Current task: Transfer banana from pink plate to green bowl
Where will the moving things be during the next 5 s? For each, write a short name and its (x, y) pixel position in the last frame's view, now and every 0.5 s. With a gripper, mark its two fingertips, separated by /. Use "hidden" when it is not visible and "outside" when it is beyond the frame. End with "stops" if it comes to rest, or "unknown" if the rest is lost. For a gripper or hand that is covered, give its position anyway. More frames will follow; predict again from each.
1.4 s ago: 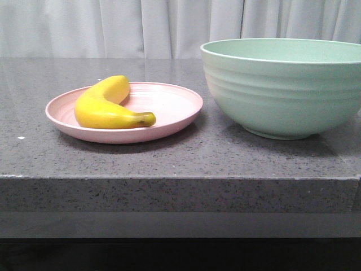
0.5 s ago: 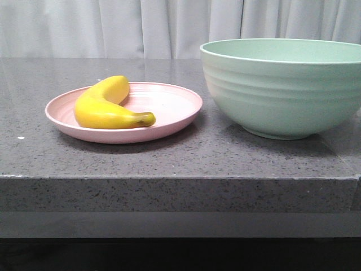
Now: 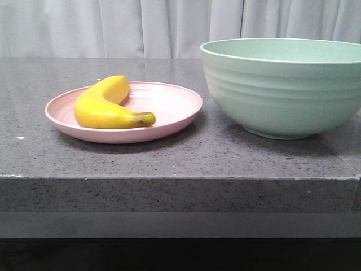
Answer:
yellow banana: (107, 104) (107, 104) (107, 104) (107, 104) (107, 104) (103, 106) (110, 91) (149, 1) hidden hidden (211, 0)
robot's left gripper: outside outside outside outside (18, 55)/(64, 56) (74, 110)/(107, 110) (93, 95)/(113, 95) outside outside outside outside

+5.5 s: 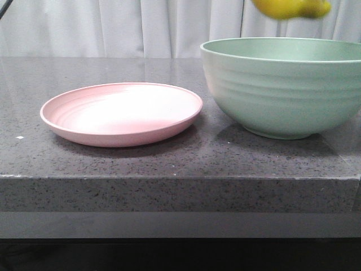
yellow banana: (288, 0) (275, 31) (261, 63) stops

